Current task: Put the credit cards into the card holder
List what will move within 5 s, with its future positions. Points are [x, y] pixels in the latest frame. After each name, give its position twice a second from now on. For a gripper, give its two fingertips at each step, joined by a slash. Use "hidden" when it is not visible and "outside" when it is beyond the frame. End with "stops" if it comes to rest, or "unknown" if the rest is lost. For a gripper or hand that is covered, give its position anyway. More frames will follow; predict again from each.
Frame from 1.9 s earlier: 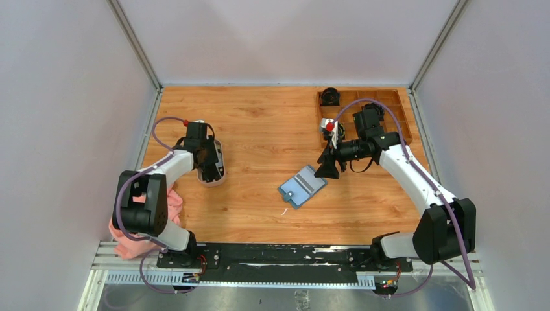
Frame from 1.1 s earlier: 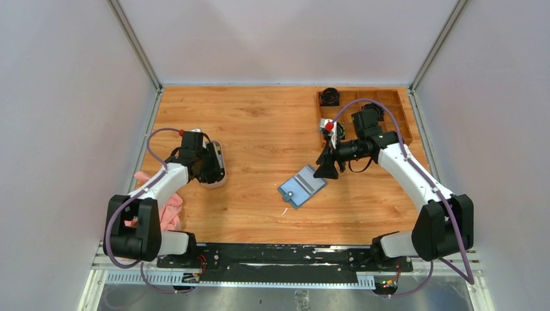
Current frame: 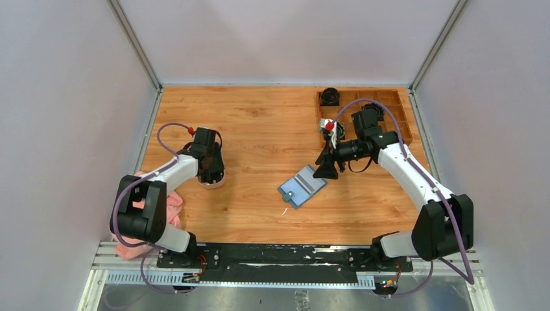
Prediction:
black credit card: hidden [212, 168] [212, 168] [212, 167] [212, 166] [221, 166] [235, 167] [250, 168] [265, 168] [279, 169] [294, 170]
robot's left gripper: [207, 171]/[219, 168] [207, 171]/[219, 167] [205, 167]/[217, 163] [200, 161]/[211, 155] [205, 160]/[214, 154] [206, 160]/[215, 153] [207, 159]/[215, 153] [209, 148]/[222, 142] [259, 163]/[267, 180] [279, 165]/[289, 179] [294, 163]/[297, 167]
robot's right gripper: [313, 175]/[315, 164] [313, 176]/[314, 164] [279, 183]/[278, 173] [229, 166]/[232, 160] [213, 163]/[217, 159] [215, 168]/[220, 163] [215, 164]/[215, 164] [242, 161]/[242, 161] [294, 171]/[294, 171] [297, 173]/[297, 173] [298, 174]/[298, 174]

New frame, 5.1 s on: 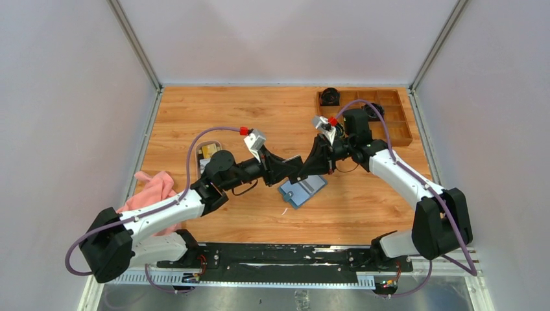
black credit card: [297, 170] [294, 169] [292, 168] [290, 168] [288, 167] [286, 166] [284, 165] [282, 164] [280, 163] [278, 163] [276, 162]

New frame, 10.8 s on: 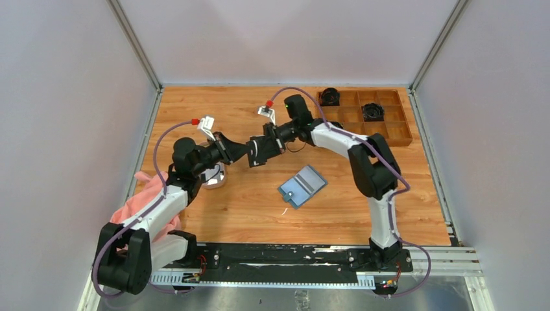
black credit card: [253, 152] [249, 153] [245, 154] [241, 154] [237, 155] [233, 156] [229, 157] [225, 158] [221, 158] [217, 159] [214, 160]
robot's left gripper: [251, 147]/[251, 147] [223, 147]/[223, 147] [217, 149]/[220, 147] [216, 152]/[219, 150] [217, 152]/[217, 152] [206, 151]/[206, 151] [203, 150]/[203, 150] [205, 159]/[205, 159] [207, 161]/[207, 161] [211, 161]/[211, 161] [212, 161]/[212, 161]
robot's right gripper: [255, 161]/[255, 161] [228, 161]/[228, 161] [220, 160]/[220, 160] [215, 164]/[215, 164] [216, 164]/[215, 165] [223, 169]/[223, 171] [230, 146]/[230, 138] [231, 151]/[224, 134] [223, 151]/[217, 139] [219, 151]/[214, 142] [217, 155]/[212, 148]

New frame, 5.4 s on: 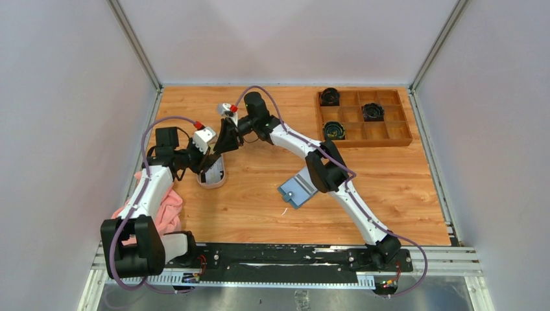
robot's left gripper: [212, 161]/[212, 161] [212, 162]/[212, 162] [211, 162]/[214, 164] [209, 161]/[212, 163] [185, 150]/[198, 152] [186, 145]/[200, 145] [188, 137]/[206, 139] [194, 140]/[212, 147] [197, 146]/[213, 154] [206, 145]/[221, 153] [212, 140]/[225, 150]

